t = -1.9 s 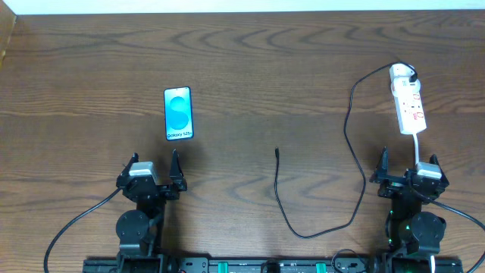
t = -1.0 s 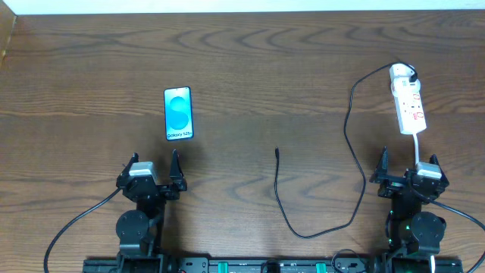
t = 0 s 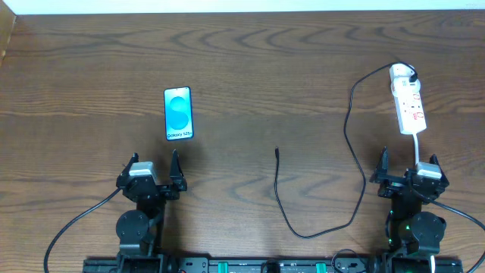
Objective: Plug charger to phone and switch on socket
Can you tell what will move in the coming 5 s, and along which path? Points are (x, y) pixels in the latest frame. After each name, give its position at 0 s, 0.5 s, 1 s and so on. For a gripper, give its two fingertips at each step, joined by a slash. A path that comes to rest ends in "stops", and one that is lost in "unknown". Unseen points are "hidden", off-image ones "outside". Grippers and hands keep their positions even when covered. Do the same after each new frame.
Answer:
robot's left gripper: (139, 155)/(175, 153) (139, 155)/(175, 153) (139, 155)/(175, 153) (139, 155)/(175, 153) (139, 155)/(175, 153) (139, 155)/(175, 153) (139, 155)/(175, 153) (140, 155)/(177, 153) (143, 156)/(179, 155) (139, 135)/(176, 134) (141, 114)/(178, 114)

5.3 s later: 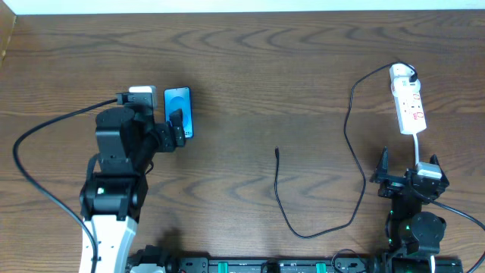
robot's left gripper: (144, 112)/(181, 112) (149, 107)/(185, 107) (150, 108)/(186, 108) (148, 92)/(184, 88) (150, 75)/(184, 69) (157, 92)/(192, 87) (163, 103)/(196, 99) (162, 102)/(194, 98) (162, 107)/(195, 103) stops

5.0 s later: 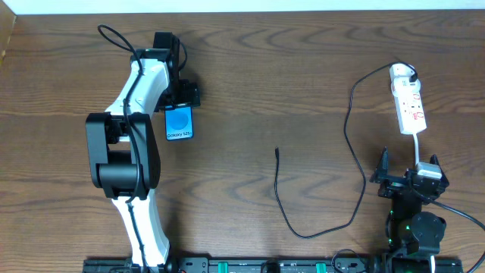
robot's left gripper: (160, 109)/(192, 105) (160, 110)/(192, 105) (161, 110)/(193, 107) (162, 115)/(193, 111) (165, 116)/(197, 112) (166, 117)/(198, 113) (167, 117)/(198, 113) (168, 117)/(197, 113) stops

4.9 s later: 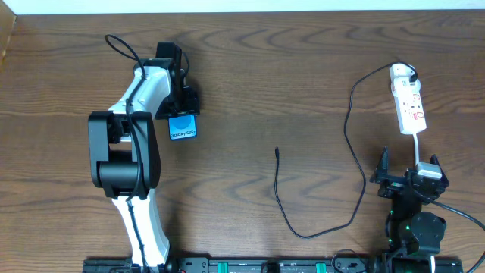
blue Galaxy phone: (181, 113) (181, 113) (181, 112) (180, 106) (187, 99) (209, 95) (231, 92) (240, 89) stops
robot's left gripper: (171, 117)/(194, 114) (171, 117)/(194, 114) (171, 115)/(194, 112) (170, 111)/(193, 109) (172, 99)/(196, 95) (202, 105)/(219, 87) (232, 101)/(239, 75) (239, 98)/(242, 69) stops

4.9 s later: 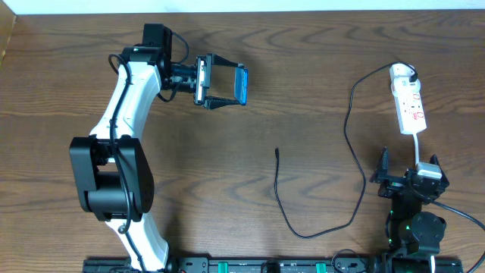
blue Galaxy phone: (241, 86) (241, 86) (239, 88) (230, 90) (224, 92) (217, 93) (211, 95) (211, 95) (211, 95) (226, 97) (240, 98)
robot's left gripper: (240, 98)/(242, 68) (240, 98)/(242, 68) (237, 99)/(241, 70) (227, 102)/(233, 75) (212, 105)/(220, 80) (208, 106)/(216, 81) (208, 106)/(216, 81) (208, 106)/(216, 81) (208, 106)/(216, 81) (213, 108)/(220, 83) (237, 110)/(243, 85)
robot's right gripper: (393, 150)/(439, 158) (393, 150)/(439, 158) (393, 150)/(439, 158) (393, 150)/(439, 158) (393, 150)/(439, 158) (398, 147)/(445, 156) (415, 139)/(466, 150) (409, 99)/(464, 98) (325, 76)/(341, 62) (309, 84)/(311, 89) (275, 93)/(282, 100)

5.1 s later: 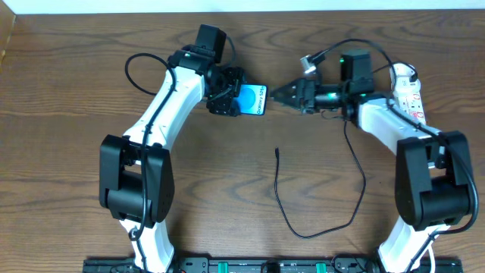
blue Galaxy phone: (242, 99) (250, 101) (258, 105) (258, 105) (258, 104) (261, 103) (280, 92) (296, 77) (292, 55) (281, 55) (278, 55)
robot's left gripper: (240, 111)/(244, 85) (247, 113)/(251, 88) (256, 117)/(260, 92) (256, 117)/(260, 92) (256, 117)/(260, 92) (256, 118)/(261, 90) (258, 111)/(266, 75) (260, 85)/(275, 50) (258, 68)/(272, 32) (255, 65)/(267, 28) (255, 55)/(260, 35)
robot's right gripper: (268, 96)/(277, 103) (259, 97)/(272, 106) (255, 100)/(267, 106) (254, 105)/(259, 108) (256, 107)/(257, 107) (258, 106)/(258, 106) (287, 92)/(287, 92) (301, 76)/(301, 77) (297, 53)/(297, 54) (283, 52)/(283, 53) (281, 52)/(281, 52)

